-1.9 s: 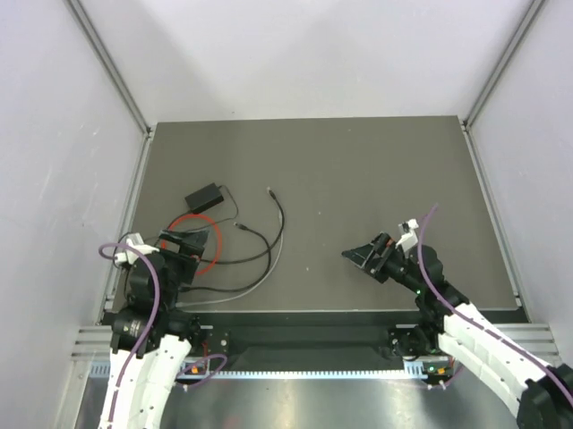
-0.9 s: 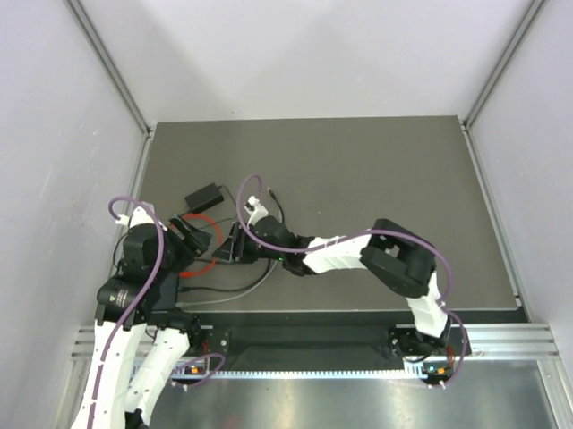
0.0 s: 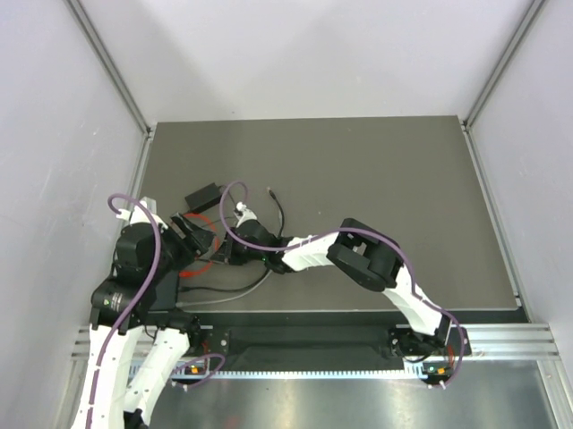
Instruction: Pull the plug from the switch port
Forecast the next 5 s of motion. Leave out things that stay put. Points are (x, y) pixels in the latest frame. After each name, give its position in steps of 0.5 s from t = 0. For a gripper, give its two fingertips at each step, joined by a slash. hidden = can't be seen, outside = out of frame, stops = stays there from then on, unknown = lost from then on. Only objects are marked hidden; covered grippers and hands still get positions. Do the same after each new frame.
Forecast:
black network switch: (161, 283) (176, 277) (202, 262) stops
grey ethernet cable: (247, 275) (260, 266) (283, 243) stops
black ethernet cable: (236, 267) (250, 258) (272, 236) stops
black ethernet cable: (247, 239) (258, 231) (277, 212) stops
red ethernet cable: (192, 240) (206, 234) (227, 218) stops
robot's left gripper: (195, 245)/(213, 232) (206, 243)/(220, 235) (211, 256)/(224, 247) (201, 257)/(208, 251) (199, 261)/(200, 260) (202, 267)/(202, 267) stops
robot's right gripper: (213, 258)/(213, 258) (232, 249)/(232, 249) (256, 228)/(260, 228) (257, 226)/(267, 224) (230, 281)/(239, 281) (233, 275)/(240, 278) (233, 280)/(238, 284) (226, 278)/(232, 282) (223, 275)/(229, 280) (225, 275)/(228, 278) (229, 273)/(231, 277)

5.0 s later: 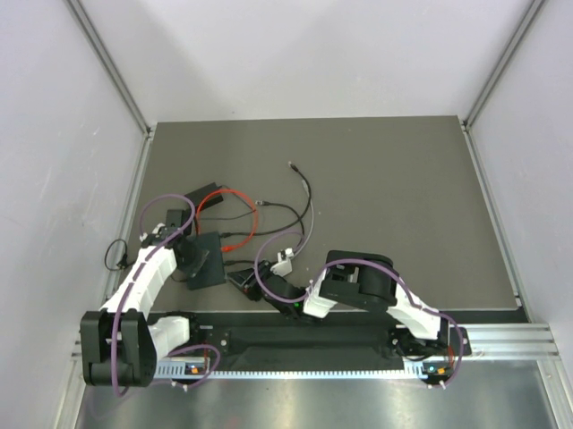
grey ethernet cable: (285, 241) (285, 241) (285, 241) (285, 241) (287, 239) (289, 239) (293, 237) (299, 233) (305, 229) (333, 213) (360, 199)
black ethernet cable: (272, 237) (272, 236) (272, 236) (273, 235) (275, 234) (277, 233) (278, 232) (279, 230) stops
robot's left gripper: (203, 268)/(203, 268) (203, 268)/(203, 268) (202, 268)/(202, 268) (203, 269)/(203, 269) (204, 267)/(204, 267) (210, 266)/(210, 266) (213, 266)/(213, 266) (213, 266)/(213, 266) (213, 265)/(213, 265) (204, 274)/(204, 274) (217, 260)/(217, 260)
robot's right gripper: (229, 273)/(231, 277) (228, 272)/(230, 275) (228, 273)/(229, 274) (227, 273)/(229, 275) (230, 274)/(230, 274) (238, 271)/(238, 271) (244, 271)/(244, 271) (246, 268)/(246, 268) (262, 261)/(262, 261) (308, 265)/(308, 265) (372, 229)/(372, 229)

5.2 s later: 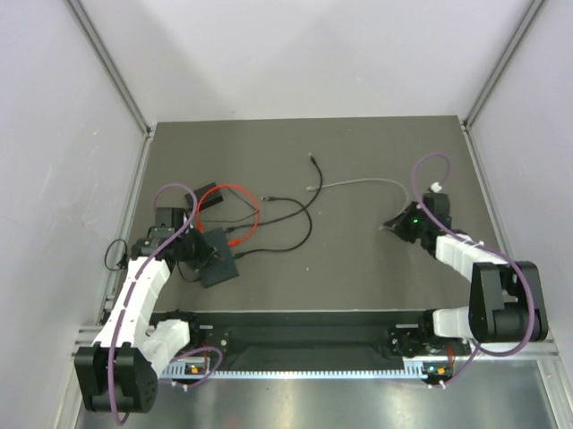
grey ethernet cable: (370, 194) (461, 174) (451, 158) (428, 114) (417, 167) (417, 194) stops
robot's left gripper: (221, 258)/(221, 258) (226, 253)/(226, 253) (229, 250)/(229, 250) (229, 249)/(229, 249) (230, 247)/(230, 247) (229, 245)/(229, 245) (220, 240)/(220, 240) (212, 251)/(212, 251) (207, 255)/(207, 255) (208, 260)/(208, 260) (207, 260)/(207, 260)
robot's right gripper: (387, 226)/(387, 226) (422, 193)/(422, 193) (396, 216)/(396, 216) (383, 123)/(383, 123) (378, 203)/(378, 203) (388, 224)/(395, 228) (359, 230)/(369, 232) (262, 247)/(270, 248) (241, 253)/(247, 255) (236, 254)/(242, 257) (238, 256)/(243, 259)

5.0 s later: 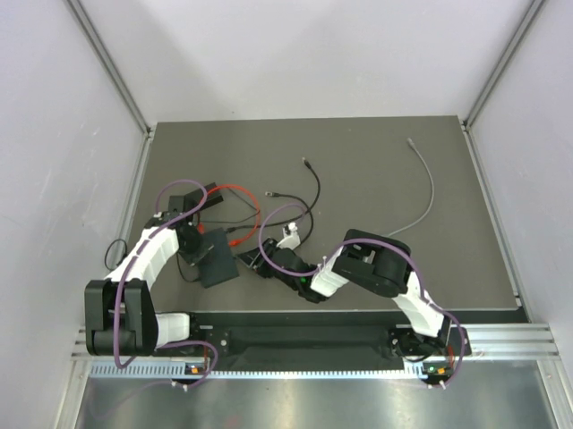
black ethernet cable: (283, 226) (283, 224) (283, 223) (283, 224) (284, 224) (287, 224) (289, 224) (289, 224) (289, 224) (291, 224) (301, 223)
robot's left gripper: (207, 260)/(207, 260) (206, 260)/(206, 260) (206, 261)/(206, 261) (206, 261)/(206, 261) (205, 261)/(205, 261) (202, 262)/(202, 262) (199, 263)/(199, 263) (220, 242)/(220, 242) (232, 244)/(232, 244) (226, 240)/(226, 240) (225, 239)/(225, 239)
robot's right gripper: (238, 256)/(243, 259) (234, 256)/(238, 259) (234, 255)/(236, 258) (235, 256)/(235, 256) (242, 252)/(242, 252) (244, 255)/(244, 255) (242, 254)/(242, 254) (242, 255)/(242, 255) (242, 255)/(242, 255) (245, 254)/(245, 254) (263, 253)/(263, 253)

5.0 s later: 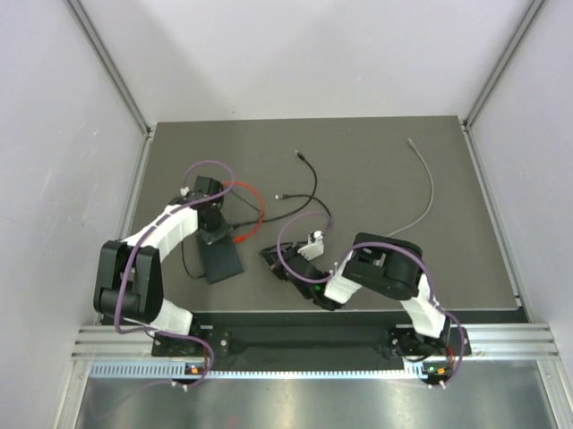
black ethernet cable: (301, 223) (324, 222) (324, 222) (324, 222) (332, 204) (378, 195) (394, 201) stops
robot's left gripper: (225, 239)/(225, 239) (227, 224)/(227, 224) (243, 223)/(243, 223) (252, 225)/(252, 225) (250, 225)/(250, 225) (249, 225)/(249, 225) (238, 226)/(238, 226) (229, 230)/(229, 230) (218, 241)/(218, 241) (217, 247)/(217, 247) (217, 250)/(217, 250)
robot's right gripper: (263, 253)/(263, 253) (322, 225)/(322, 225) (345, 203)/(355, 208) (338, 239)/(347, 246) (335, 228)/(335, 228) (388, 204)/(388, 204) (401, 214)/(411, 227) (325, 217)/(339, 223) (252, 229)/(260, 232) (239, 237)/(245, 241) (236, 239)/(240, 243)

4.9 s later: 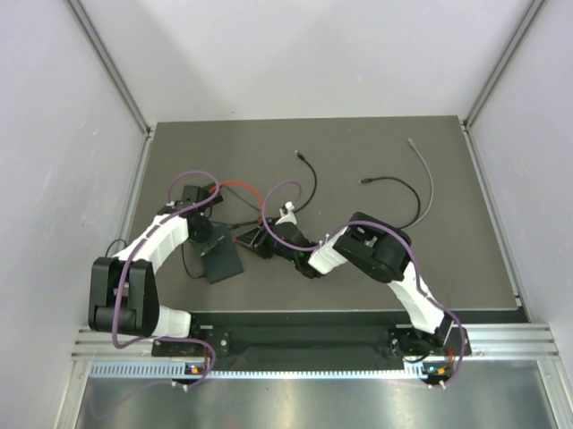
robot's left gripper: (217, 250)/(217, 250) (218, 251)/(218, 251) (218, 252)/(218, 252) (218, 252)/(218, 252) (215, 254)/(215, 254) (212, 255)/(212, 255) (211, 255)/(211, 255) (207, 256)/(207, 256) (214, 244)/(214, 244) (234, 228)/(234, 228) (229, 222)/(229, 222)

